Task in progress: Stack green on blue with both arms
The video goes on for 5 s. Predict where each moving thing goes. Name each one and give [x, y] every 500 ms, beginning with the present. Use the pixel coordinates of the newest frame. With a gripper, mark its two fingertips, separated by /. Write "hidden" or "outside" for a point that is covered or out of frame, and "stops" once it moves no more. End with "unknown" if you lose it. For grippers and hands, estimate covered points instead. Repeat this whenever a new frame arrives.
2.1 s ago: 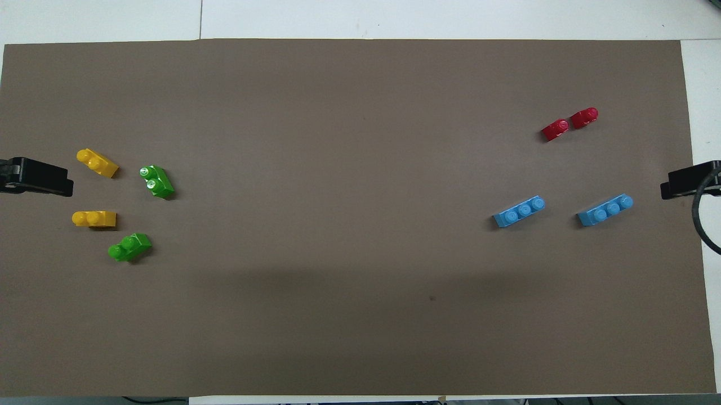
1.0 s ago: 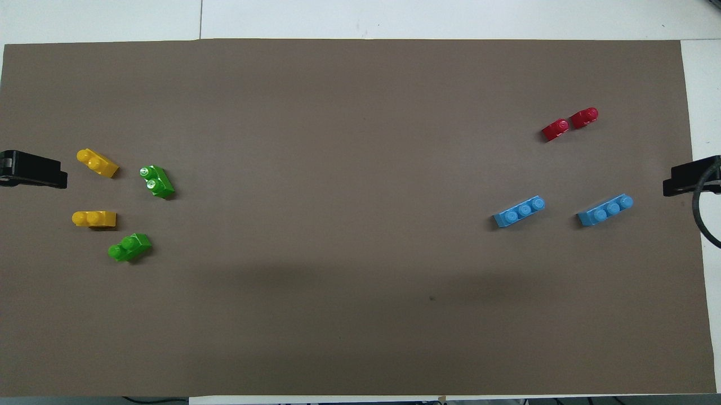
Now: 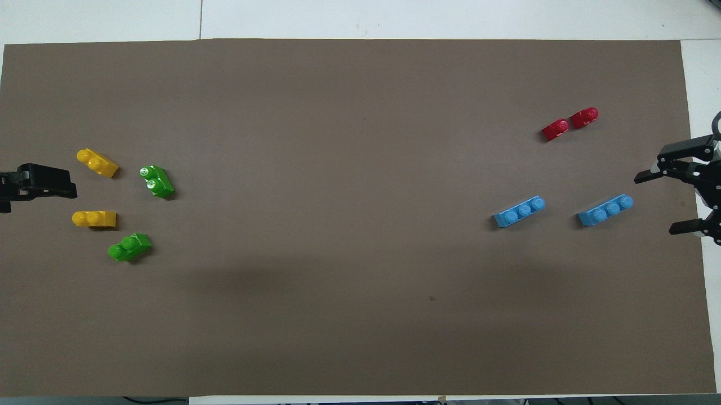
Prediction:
robot's left gripper: [68, 190]/[7, 206] [87, 181]/[34, 202] [114, 170]/[69, 194] [132, 164]/[92, 187] [143, 158]/[107, 183] [156, 152]/[123, 178] [167, 163]/[136, 187] [170, 171]/[142, 193] [167, 172]/[143, 191] [165, 171]/[143, 189] [160, 174]/[149, 183]
robot's right gripper: [666, 226]/[634, 179] [624, 229]/[598, 183] [607, 224]/[583, 180] [592, 216]/[571, 174] [570, 220]/[550, 180] [558, 226]/[541, 187] [545, 226]/[529, 189] [537, 228]/[522, 191] [542, 225]/[529, 195] [534, 220]/[528, 206] [530, 216]/[524, 202]

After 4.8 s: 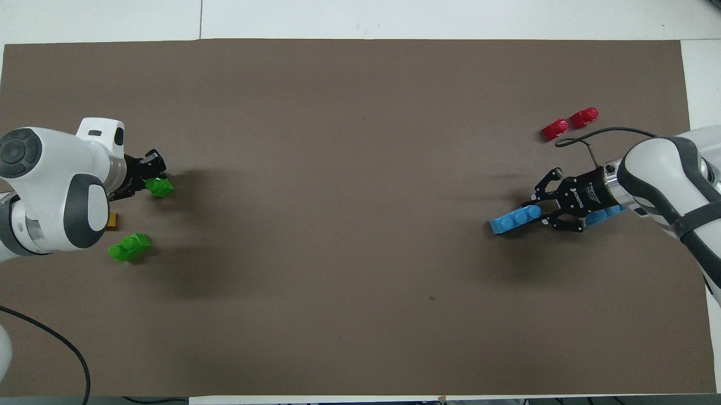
green toy brick: [157, 183] [156, 181] [154, 173] [157, 166] [182, 172] [234, 194] [291, 217] [329, 236] [358, 246] [369, 238] [371, 230]
long blue toy brick: [516, 219] [490, 207] [429, 191] [369, 188] [353, 212] [360, 213] [369, 212] stops
robot's left gripper: [160, 174]/[149, 183] [159, 171]/[148, 180] [153, 156]/[144, 169] [157, 153]/[152, 168] [178, 161]/[177, 178] [237, 183]/[237, 201] [294, 213]/[297, 231] [336, 237]/[341, 254] [355, 242]/[360, 258] [364, 237]/[368, 252] [367, 229]/[370, 244]
robot's right gripper: [531, 219]/[524, 206] [505, 209]/[500, 195] [435, 195]/[433, 179] [375, 199]/[376, 183] [366, 221]/[364, 206] [383, 216]/[381, 201] [385, 219]/[384, 204] stops

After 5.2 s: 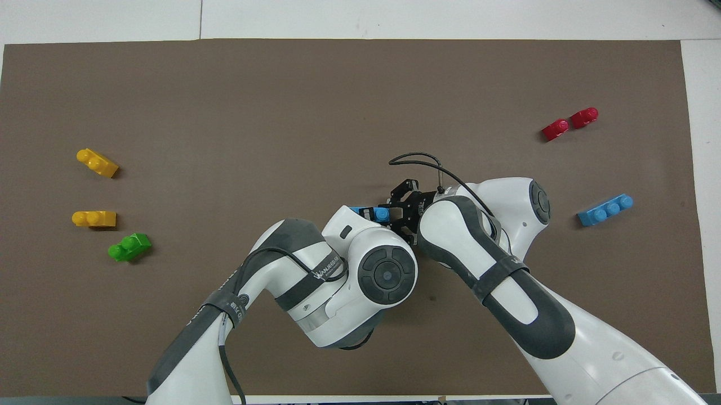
green toy brick: [373, 226] [366, 218] [358, 213] stops
robot's left gripper: [366, 229]/[368, 244] [357, 217]/[358, 232] [349, 203]/[352, 218] [354, 203]/[356, 219] [355, 204]/[357, 219] [356, 204]/[357, 219] [356, 204]/[356, 220] [352, 180]/[355, 222] [338, 182]/[340, 227] [281, 150]/[274, 196] [222, 132]/[199, 173]
robot's right gripper: [382, 222]/[381, 207] [382, 222]/[381, 207] [382, 222]/[381, 207] [382, 222]/[381, 207] [382, 222]/[381, 207] [381, 222]/[381, 207] [381, 222]/[381, 207] [381, 222]/[381, 207] [384, 233]/[384, 202] [387, 236]/[386, 198] [413, 230]/[413, 192]

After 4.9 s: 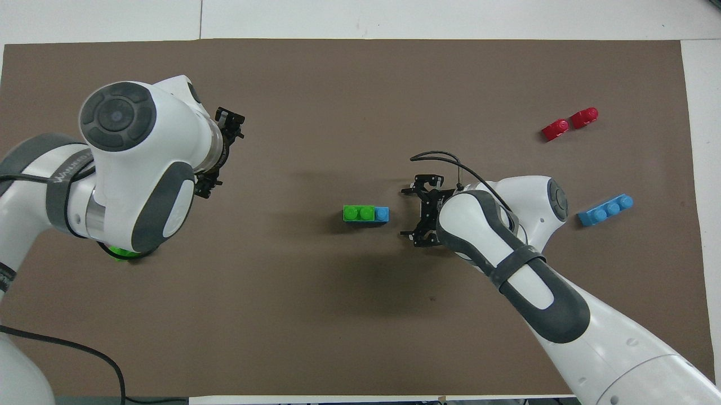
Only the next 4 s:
robot's left gripper: [236, 135]/[217, 178] [172, 130]/[138, 163] [111, 129]/[62, 149] [67, 150]/[5, 161] [71, 178]/[5, 187] [76, 182]/[11, 190] [77, 174]/[12, 182] [79, 184]/[15, 192] [79, 185]/[14, 193]
robot's right gripper: [402, 231]/[403, 193] [488, 230]/[480, 190] [587, 225]/[563, 182] [647, 226]/[603, 191] outside/[662, 200] outside/[676, 208] outside/[660, 202] outside/[659, 196] outside/[657, 195]

